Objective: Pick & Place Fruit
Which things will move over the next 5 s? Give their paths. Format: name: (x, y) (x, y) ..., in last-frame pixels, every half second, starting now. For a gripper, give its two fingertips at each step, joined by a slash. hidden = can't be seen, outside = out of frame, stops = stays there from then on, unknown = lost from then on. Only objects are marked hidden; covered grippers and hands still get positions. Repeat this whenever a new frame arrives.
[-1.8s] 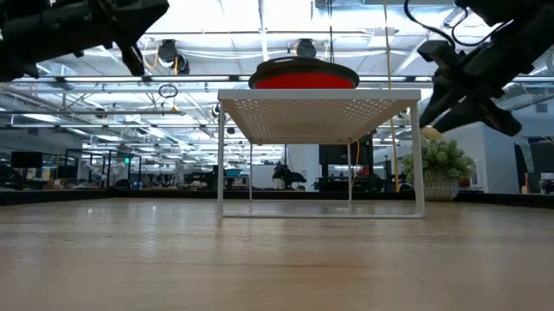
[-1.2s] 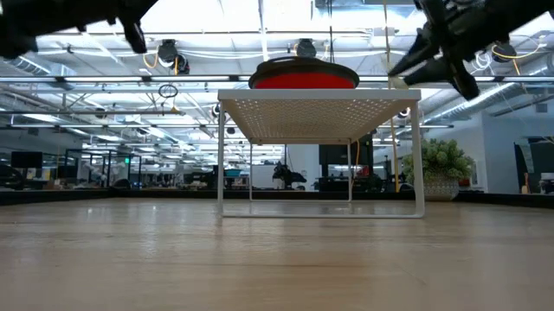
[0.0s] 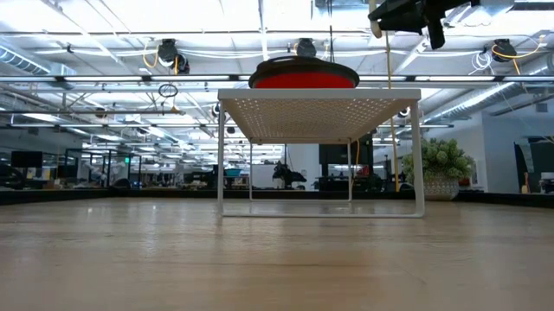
knife with cream handle: (374, 17) (373, 12) (371, 7) (370, 2) hidden hidden hidden hidden hidden hidden (323, 2)
robot's right gripper: (375, 15)/(378, 21) (373, 17)/(375, 23) outside/(374, 5) outside outside outside outside outside outside outside outside

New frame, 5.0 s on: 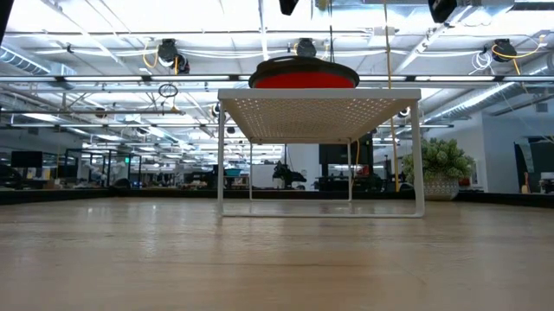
knife with cream handle: (323, 2) (306, 3) (282, 2) (290, 16) (314, 38) (316, 56) (316, 70) (315, 78) (319, 82) (318, 81) (317, 73)
robot's left gripper: outside outside (297, 12)/(297, 5) (296, 2)/outside (290, 54)/(290, 49) (299, 74)/(299, 69) (288, 81)/(288, 77) (284, 91)/(283, 87) (289, 94)/(288, 90) (288, 94)/(288, 90) (288, 84)/(287, 80)

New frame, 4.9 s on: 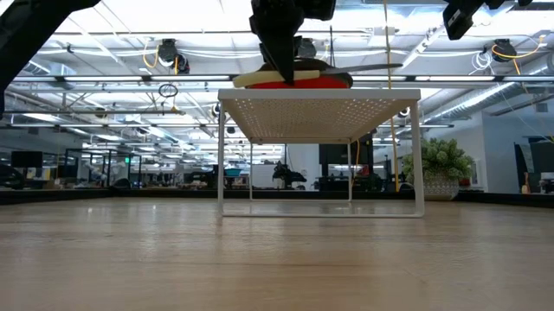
robot's left gripper: (288, 84)/(288, 80) (287, 84)/(286, 80) (287, 83)/(286, 79) (287, 84)/(285, 78) (287, 86)/(285, 78) (293, 83)/(287, 79) (314, 76)/(309, 74) (317, 97)/(312, 96) (314, 100)/(312, 99) (307, 102)/(305, 100) (306, 102)/(305, 100)

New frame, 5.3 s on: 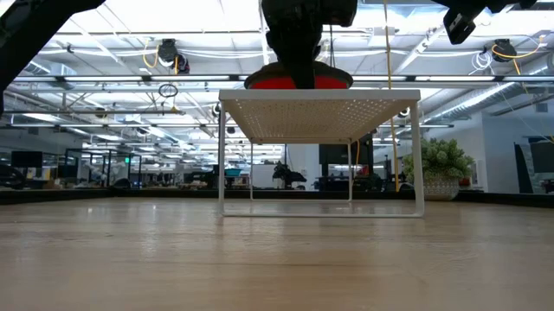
robot's left gripper: (306, 103)/(305, 101) (295, 105)/(295, 104) (290, 106)/(290, 104) (290, 105)/(292, 101) (291, 100)/(293, 92) (289, 52)/(292, 39) (272, 17)/(277, 9) (247, 29)/(250, 27) (242, 44)/(242, 44) (252, 26)/(252, 26) (254, 23)/(254, 23)

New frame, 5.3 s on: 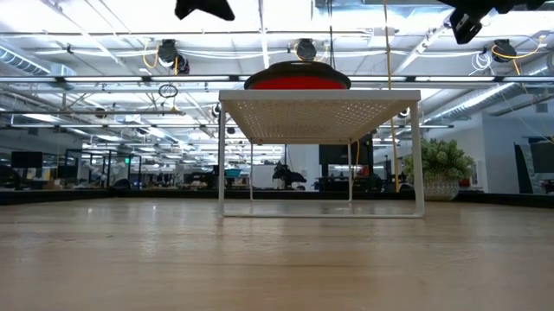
robot's left gripper: (237, 18)/(237, 18) (214, 8)/(214, 8) (182, 23)/(182, 23) (168, 46)/(168, 46) (157, 51)/(157, 51) (154, 63)/(154, 63) (152, 83)/(152, 83) (142, 80)/(142, 80) stops
robot's right gripper: outside outside (443, 9)/(443, 9) (443, 22)/(443, 22) (450, 35)/(450, 35) (441, 56)/(441, 56) (446, 67)/(446, 67) (446, 67)/(446, 67) (446, 68)/(446, 68) (440, 83)/(440, 83) (435, 67)/(435, 67)

